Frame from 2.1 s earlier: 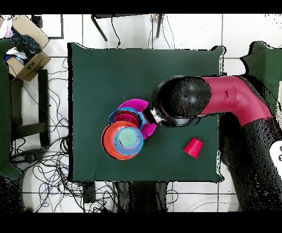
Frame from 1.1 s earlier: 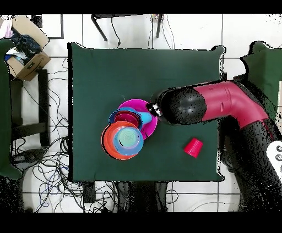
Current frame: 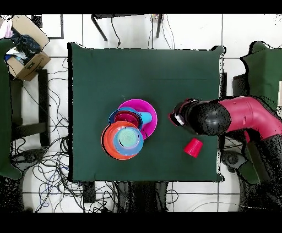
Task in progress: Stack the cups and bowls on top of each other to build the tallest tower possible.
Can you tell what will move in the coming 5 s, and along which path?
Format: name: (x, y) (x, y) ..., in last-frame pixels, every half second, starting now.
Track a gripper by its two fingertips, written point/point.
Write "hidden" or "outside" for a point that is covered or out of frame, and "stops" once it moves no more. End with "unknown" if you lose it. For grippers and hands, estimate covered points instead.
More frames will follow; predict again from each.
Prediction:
gripper: (175, 113)/(183, 106) (173, 121)/(180, 115) (172, 128)/(178, 121) (183, 124)/(189, 116) (175, 122)/(179, 114) (163, 127)/(166, 119) (168, 129)/(171, 122) (172, 130)/(175, 123) (180, 130)/(184, 124) (192, 131)/(196, 125) (191, 134)/(195, 128)

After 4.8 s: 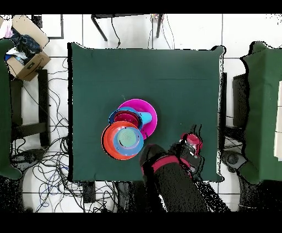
gripper: (192, 132)/(196, 126) (190, 137)/(194, 131) (188, 139)/(192, 134) (187, 141)/(191, 136) (186, 143)/(189, 138) (184, 144)/(187, 139) (184, 143)/(187, 138) (188, 144)/(191, 139) (190, 145)/(193, 140) (187, 146)/(191, 142) (185, 148)/(188, 143)

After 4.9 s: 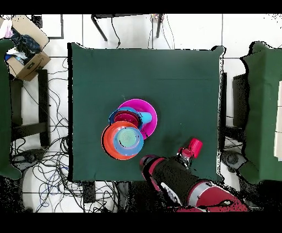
gripper: (185, 147)/(189, 143) (183, 149)/(187, 144) (182, 151)/(185, 146) (185, 154)/(188, 149) (189, 157)/(193, 152) (189, 161)/(192, 156) (190, 158)/(193, 154) (191, 156)/(194, 152) (192, 150)/(195, 147) (191, 148)/(194, 145) (189, 148)/(192, 145)

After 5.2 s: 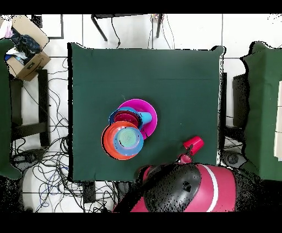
red cup: (194, 145) (194, 145) (195, 144) (196, 143) (197, 142) (197, 142) (197, 142) (197, 142) (198, 143) (197, 141) (195, 136)
gripper: (189, 149)/(191, 146) (189, 149)/(192, 146) (194, 146)/(197, 143) (197, 144)/(200, 142) (195, 144)/(198, 142) (192, 144)/(196, 143) (193, 145)/(197, 143) (196, 147)/(200, 145) (200, 146)/(200, 146) (198, 144)/(198, 144) (195, 138)/(195, 138)

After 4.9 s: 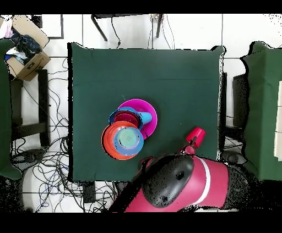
red cup: (196, 137) (191, 132) (178, 128) (169, 130) (163, 132) (163, 135) (154, 137) hidden hidden hidden hidden
small light blue bowl: (129, 142) (129, 142) (129, 142) (129, 142) (129, 142) (129, 142) (128, 142) (115, 165) (104, 191) hidden hidden
yellow cup: (127, 138) (127, 138) (127, 138) (127, 138) (127, 138) (127, 138) (127, 138) (117, 154) (110, 171) (111, 180) hidden
orange bowl: (121, 141) (121, 141) (121, 141) (121, 141) (121, 141) (121, 141) (120, 140) (117, 149) (117, 156) (124, 158) (137, 158)
lime green bowl: hidden hidden hidden hidden hidden hidden hidden hidden (119, 148) (126, 148) (136, 149)
gripper: (195, 137)/(195, 137) (188, 129)/(188, 129) (178, 126)/(178, 126) (169, 126)/(169, 126) (165, 129)/(165, 129) (166, 131)/(166, 131) (156, 135)/(156, 135) (151, 130)/(151, 130) (167, 117)/(167, 117) (172, 114)/(172, 114) (155, 117)/(155, 117)

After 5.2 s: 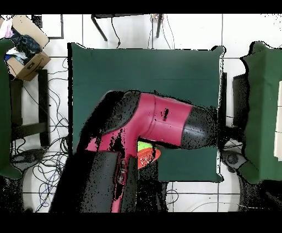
orange bowl: (144, 158) (143, 158) (137, 158) (138, 158) stops
gripper: (151, 111)/(151, 111) (143, 97)/(143, 97) (130, 90)/(130, 90) (130, 91)/(130, 91) (132, 94)/(132, 94) (129, 99)/(129, 99) (129, 103)/(129, 103) (130, 109)/(130, 109) (134, 113)/(134, 113) (139, 111)/(139, 111) (139, 116)/(139, 116)

